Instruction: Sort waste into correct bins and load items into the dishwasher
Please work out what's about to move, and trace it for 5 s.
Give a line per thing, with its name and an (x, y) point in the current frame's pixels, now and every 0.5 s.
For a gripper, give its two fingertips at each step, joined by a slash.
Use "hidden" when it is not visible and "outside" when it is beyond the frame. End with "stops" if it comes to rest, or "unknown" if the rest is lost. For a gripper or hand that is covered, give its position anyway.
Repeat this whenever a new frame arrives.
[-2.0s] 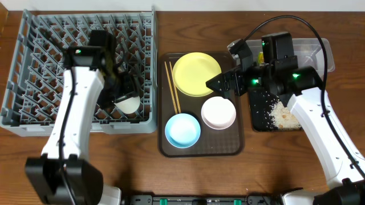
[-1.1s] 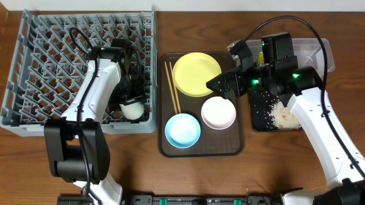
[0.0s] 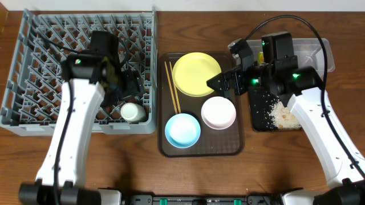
pale pink bowl: (218, 113) (218, 113) (218, 113) (218, 113) (218, 113) (218, 113) (218, 113) (220, 111) (222, 103) (196, 65) (143, 27)
left gripper: (111, 101)/(143, 91) (120, 104)/(149, 96) (139, 99)/(162, 93) (170, 102)/(189, 100) (191, 108)/(209, 109) (198, 109)/(214, 110) (202, 108)/(214, 110) (205, 107)/(211, 109) (206, 102)/(212, 104) (183, 75)/(189, 76) (131, 34)/(134, 31)
right gripper: (208, 83)/(225, 96) (221, 89)/(227, 103) (229, 87)/(229, 106) (248, 86)/(251, 101) (277, 93)/(288, 100) (283, 94)/(295, 100) stops

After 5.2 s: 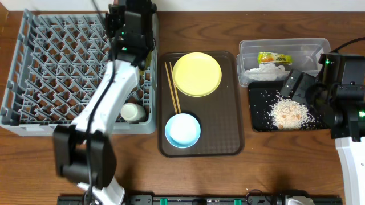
pale pink bowl: (122, 13) (121, 17) (117, 23) (120, 25) (127, 29) (135, 35) (139, 43) (141, 48) stops
left gripper: (111, 18)/(112, 14) (113, 18)/(112, 14) (109, 24)/(108, 19) (112, 27)/(111, 22) (121, 31)/(120, 26) (131, 36)/(131, 32) (136, 39)/(137, 34) (141, 53)/(144, 48) (149, 86)/(156, 82) (157, 119)/(168, 116) (162, 140)/(176, 137)

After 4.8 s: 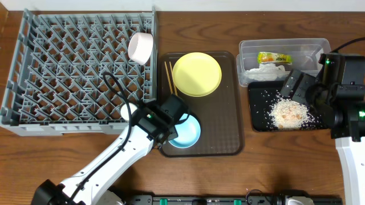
light blue bowl: (182, 130) (182, 130) (182, 130) (184, 132) (187, 136) (187, 140) (188, 138) (191, 131) (171, 89) (124, 63) (115, 67)
left gripper: (161, 139)/(176, 136) (163, 140)/(177, 139) (166, 142)/(180, 141) (171, 144)/(183, 144) (176, 145)/(183, 146) (176, 145)/(183, 146) (177, 144)/(183, 145) (181, 137)/(186, 138) (160, 93)/(165, 92) (113, 69)/(114, 65) (106, 68)/(104, 64)

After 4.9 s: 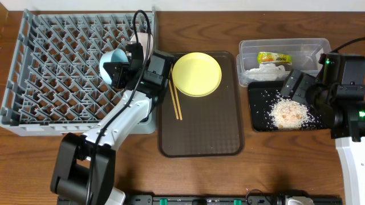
light blue bowl: (115, 67) (115, 67) (121, 67) (121, 66) (117, 65) (121, 68) (124, 68) (129, 72) (133, 74) (138, 86) (139, 88)
left gripper: (106, 68)/(104, 64) (107, 68)/(105, 64) (113, 69)/(111, 65) (114, 68)/(112, 64) (110, 68)/(108, 63) (112, 71)/(111, 66) (114, 72)/(112, 68) (116, 73)/(115, 68) (126, 73)/(125, 69) (136, 85)/(134, 69) (158, 77)/(175, 72)

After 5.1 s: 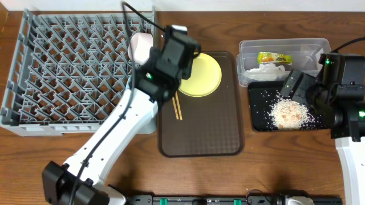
yellow plate: (197, 74) (197, 74) (197, 74) (201, 75) (206, 75) (209, 77) (209, 77) (209, 77) (210, 77) (212, 76) (211, 74)
left gripper: (163, 74)/(185, 73) (189, 81)/(209, 79) (189, 93)/(208, 83) (189, 92)/(206, 82) (189, 90)/(205, 81) (188, 83)/(203, 76) (184, 76)/(197, 71) (190, 86)/(205, 79) (193, 87)/(205, 81) (194, 88)/(205, 82) (195, 85)/(203, 80)

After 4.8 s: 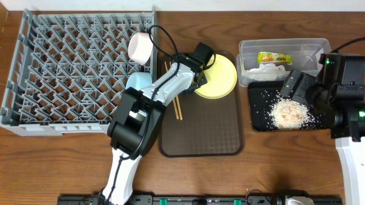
yellow plate: (213, 76) (209, 70) (202, 67) (182, 44) (167, 35) (142, 27) (115, 22) (108, 22) (106, 22) (106, 22) (108, 20)
left gripper: (196, 88)/(205, 83) (194, 79)/(202, 77) (192, 72)/(198, 72) (179, 47)/(185, 47) (156, 31)/(161, 30) (126, 19)/(131, 16) (99, 14)/(103, 11) (92, 13)/(96, 10) (90, 13)/(94, 10) (90, 13)/(94, 10) (91, 20)/(96, 17)

